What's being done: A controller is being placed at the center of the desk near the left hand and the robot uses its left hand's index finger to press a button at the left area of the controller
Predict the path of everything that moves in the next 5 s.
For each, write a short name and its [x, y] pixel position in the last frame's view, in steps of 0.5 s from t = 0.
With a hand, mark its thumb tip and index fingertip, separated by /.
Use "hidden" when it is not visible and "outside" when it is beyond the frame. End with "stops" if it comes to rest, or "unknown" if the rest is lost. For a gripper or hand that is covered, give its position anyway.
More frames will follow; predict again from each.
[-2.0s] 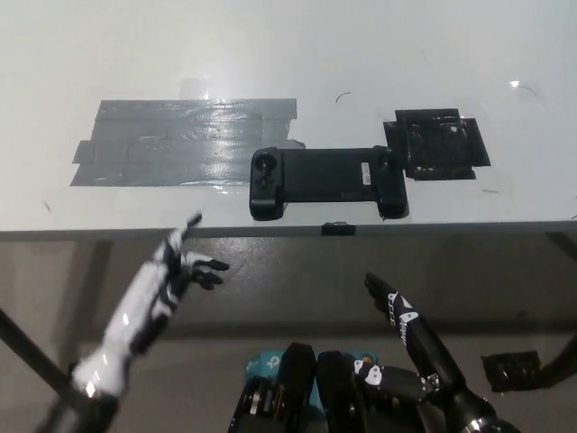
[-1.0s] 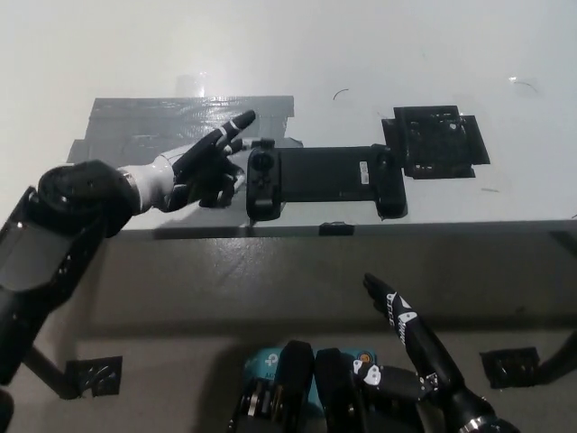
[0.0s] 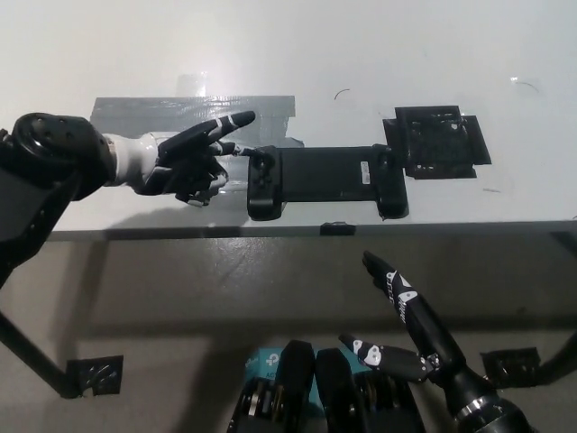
left robot hand: [253, 115]/[267, 156] [266, 134]/[266, 168] [274, 143]/[265, 174] [270, 127]/[265, 161] [269, 132]/[263, 166] [277, 143]/[266, 174] [270, 141]/[261, 174] [268, 138]/[257, 172] [264, 142]/[253, 175] [261, 149]/[253, 181] [265, 147]/[255, 180]
right robot hand: [342, 337]/[365, 253] [341, 336]/[365, 251] [340, 336]/[364, 248] [340, 335]/[365, 246] [340, 333]/[365, 245] [339, 328]/[363, 241] stops

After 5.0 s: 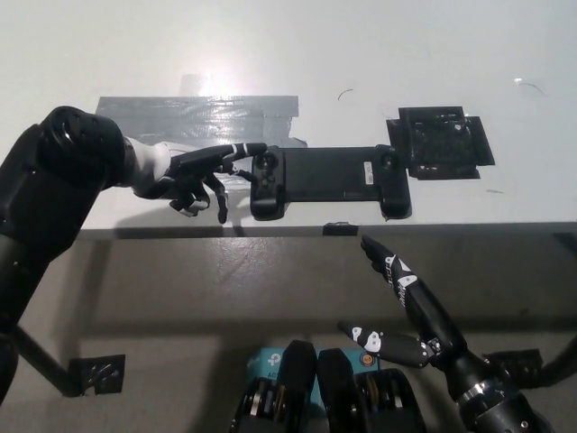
left robot hand: [265, 147]/[255, 180] [268, 146]/[257, 180] [290, 146]/[277, 179] [293, 145]/[280, 178] [285, 140]/[273, 172] [280, 139]/[269, 171] [278, 143]/[268, 175] [278, 145]/[268, 177] [286, 156]/[273, 182] [289, 162]/[273, 184] [281, 134]/[273, 163]

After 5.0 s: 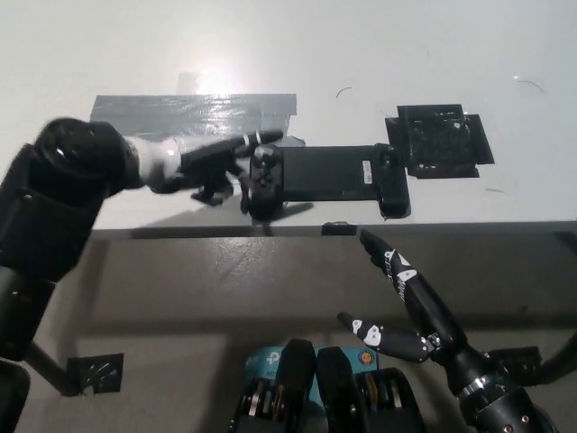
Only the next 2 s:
left robot hand: [281, 134]/[273, 163] [256, 163]/[251, 246] [261, 303]/[265, 318] [236, 291]/[242, 303] [218, 279]/[225, 290]
right robot hand: [340, 316]/[362, 231] [342, 317]/[363, 234] [344, 330]/[365, 248] [345, 338]/[366, 256] [345, 336]/[366, 255]

